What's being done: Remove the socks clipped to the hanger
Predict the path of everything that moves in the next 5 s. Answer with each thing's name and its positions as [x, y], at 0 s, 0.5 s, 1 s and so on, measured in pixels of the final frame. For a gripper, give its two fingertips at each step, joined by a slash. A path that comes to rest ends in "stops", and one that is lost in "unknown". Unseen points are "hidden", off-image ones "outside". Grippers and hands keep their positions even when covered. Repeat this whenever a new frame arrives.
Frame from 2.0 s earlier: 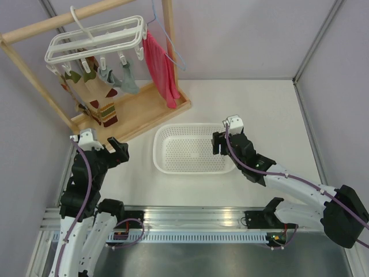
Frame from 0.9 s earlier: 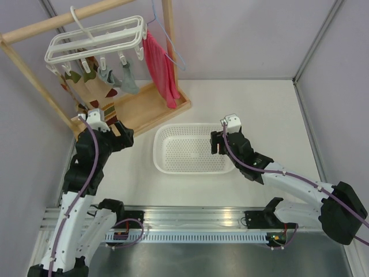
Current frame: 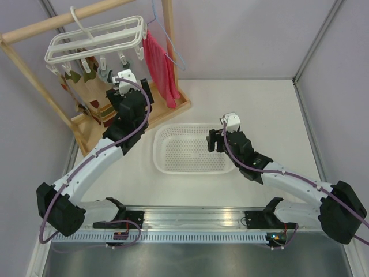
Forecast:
grey sock: [129, 80] [130, 78] [129, 76] [124, 79] [117, 84] [115, 85] [114, 86] [116, 87] [118, 89] [126, 101] [127, 104]
robot's left gripper: [120, 95]/[142, 88] [126, 89]/[135, 86] [127, 85]/[127, 85] [124, 94]/[124, 94] [114, 99]/[114, 99] [115, 100]/[115, 100] [117, 100]/[117, 100] stops
robot's right gripper: [207, 137]/[223, 132] [206, 138]/[221, 134] [206, 139]/[221, 133] [187, 120]/[203, 113] [141, 88]/[158, 78] [114, 83]/[129, 74] [110, 74]/[127, 66] [110, 65]/[125, 58] [115, 57]/[117, 56] [109, 60]/[121, 54] [123, 99]/[141, 88]

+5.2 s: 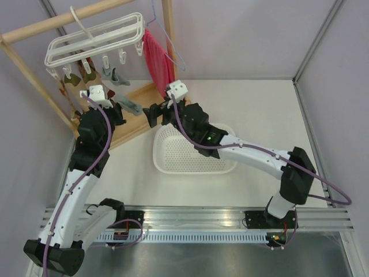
grey sock: [127, 105] [166, 120] [191, 135] [214, 148] [221, 151] stops
grey sock: [114, 76] [117, 73] [117, 72] [116, 71] [116, 70] stops
tan striped sock: [100, 96] [106, 94] [108, 94] [109, 95] [111, 95] stops
robot's left gripper: [119, 102]/[119, 102] [159, 115]/[159, 115] [207, 145]/[207, 145] [215, 146]/[215, 146] [208, 142]/[226, 151] [203, 144]/[220, 154] [157, 122]/[177, 124] [129, 105]/[149, 98] [112, 92]/[133, 83] [110, 87]/[129, 78] [115, 81]/[127, 75]
robot's right gripper: [145, 108]/[164, 97] [214, 120]/[235, 119] [238, 121]/[258, 125] [244, 121]/[264, 127] [243, 122]/[263, 127] [243, 123]/[262, 128] [238, 123]/[256, 128] [234, 122]/[251, 127] [231, 121]/[248, 125] stops

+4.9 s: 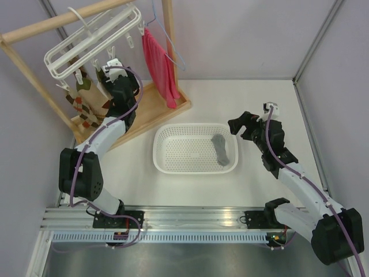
grey sock: [118, 69] [115, 70] [110, 73] [110, 76] [110, 80] [111, 85] [110, 89] [109, 91] [111, 93] [107, 91] [108, 91]
tan striped sock: [112, 96] [110, 96] [107, 96] [105, 96] [102, 96] stops
robot's left gripper: [114, 81]/[128, 75] [118, 78]/[118, 78] [111, 78]/[111, 78] [121, 89]/[121, 89] [116, 90]/[116, 90] [119, 97]/[119, 97] [112, 102]/[112, 102] [115, 103]/[115, 103] [112, 105]/[112, 105] stops
robot's right gripper: [229, 121]/[246, 125] [229, 120]/[245, 124] [219, 122]/[234, 123] [173, 116]/[186, 111] [133, 87]/[148, 82] [111, 73]/[126, 67] [100, 78]/[115, 72] [99, 71]/[115, 66] [104, 92]/[120, 85] [102, 98]/[117, 91] [113, 102]/[113, 102]

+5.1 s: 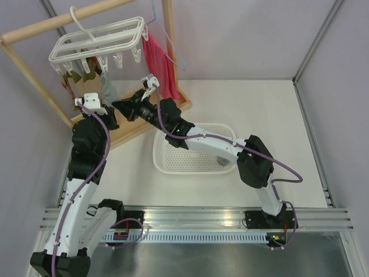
grey sock: [109, 91] [111, 90] [113, 91] [114, 95] [116, 103] [118, 111] [136, 122] [164, 132] [206, 137] [213, 148] [207, 153]
robot's left gripper: [109, 106]/[112, 106] [83, 103]/[108, 96] [82, 72]/[107, 64] [88, 67]/[110, 60] [99, 65]/[107, 62] [100, 63]/[106, 61] [94, 82]/[116, 75] [102, 115]/[124, 110] [103, 120]/[124, 115] [99, 121]/[121, 115] [85, 127]/[106, 117]
robot's right gripper: [114, 102]/[114, 102] [117, 98]/[117, 98] [118, 101]/[118, 101] [118, 103]/[118, 103] [116, 106]/[116, 106] [117, 112]/[117, 112] [127, 116]/[127, 116] [166, 134]/[166, 134] [210, 136]/[210, 136] [207, 141]/[225, 141] [207, 142]/[226, 142]

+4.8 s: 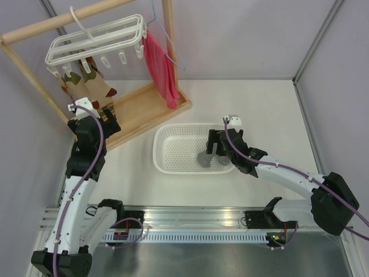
robot's left gripper: [89, 126]/[111, 118] [99, 125]/[117, 117] [102, 120]/[118, 110] [99, 117]/[115, 107] [105, 112]/[117, 105] [101, 105]/[116, 96] [88, 93]/[106, 83] [83, 89]/[102, 79] [83, 91]/[100, 82] [92, 86]/[104, 80] [102, 82]/[104, 82]
robot's right gripper: [208, 143]/[226, 143] [203, 141]/[222, 140] [202, 137]/[220, 136] [200, 138]/[218, 137] [199, 138]/[217, 136] [198, 137]/[215, 136] [200, 138]/[217, 136] [203, 136]/[219, 134] [203, 136]/[219, 135] [201, 139]/[217, 138] [200, 139]/[216, 138]

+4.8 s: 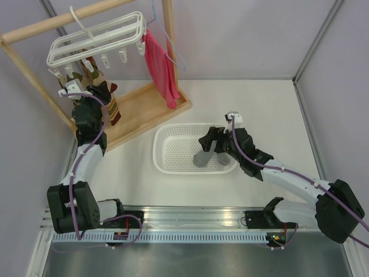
tan striped sock: [104, 95] [105, 95] [107, 99] [112, 104] [117, 106] [119, 104] [119, 102] [117, 101] [122, 106] [125, 105] [128, 107]
robot's left gripper: [97, 84]/[104, 81] [102, 81]/[102, 81] [98, 84]/[98, 84] [105, 89]/[105, 89] [111, 91]/[111, 91] [112, 90]/[112, 90] [107, 91]/[108, 91] [95, 100]/[107, 90] [95, 90]/[107, 84] [99, 85]/[108, 81] [98, 79]/[105, 75]
robot's right gripper: [200, 139]/[216, 138] [199, 139]/[215, 138] [186, 139]/[201, 134] [142, 128]/[149, 116] [117, 121]/[126, 108] [116, 125]/[127, 113] [124, 120]/[124, 120] [121, 121]/[121, 121] [129, 130]/[129, 130] [131, 129]/[131, 129] [135, 133]/[135, 133]

